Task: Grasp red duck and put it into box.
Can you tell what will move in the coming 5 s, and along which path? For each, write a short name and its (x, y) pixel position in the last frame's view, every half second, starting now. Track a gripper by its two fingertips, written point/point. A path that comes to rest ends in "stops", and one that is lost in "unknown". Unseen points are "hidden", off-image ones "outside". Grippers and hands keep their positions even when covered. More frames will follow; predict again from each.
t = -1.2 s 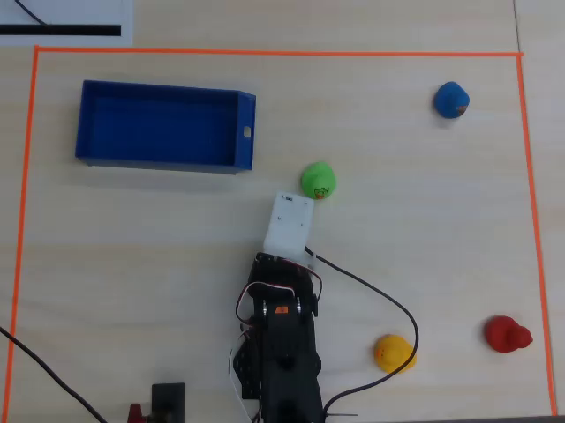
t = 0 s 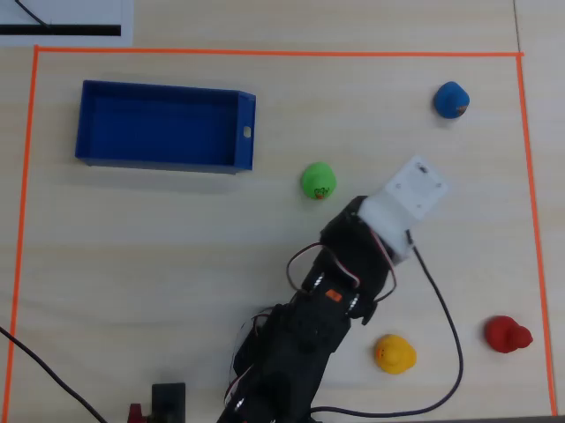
red duck: (507, 334) (507, 334) hidden hidden (507, 334) (507, 334) (507, 334) (508, 332) (506, 332) (444, 229) (319, 155)
gripper: (380, 209)/(377, 205) (529, 250)/(508, 205) outside/(561, 247) outside outside/(562, 313) (543, 369)/(530, 319) (516, 355)/(501, 308) (511, 353)/(497, 308) (509, 347)/(506, 337) (461, 231)/(458, 221) (304, 153)/(297, 144)

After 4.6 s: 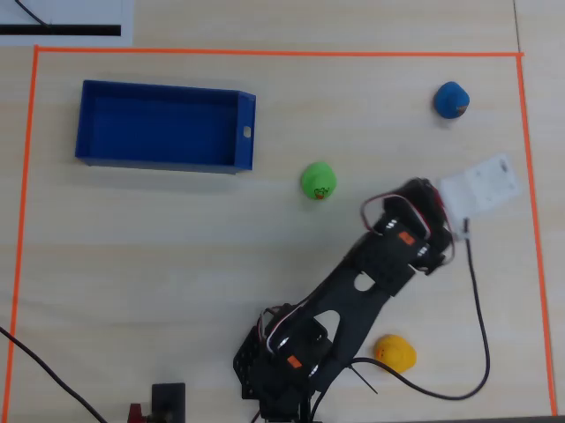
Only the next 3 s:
red duck: (429, 204) (291, 143) (182, 141) (164, 132) (156, 131) (159, 138) (158, 138)
gripper: (426, 204)/(422, 194) (284, 145)/(277, 137) (179, 141)/(170, 135) (167, 127)/(138, 107) (231, 139)/(230, 138) (281, 221)/(281, 221) (283, 261)/(283, 261)

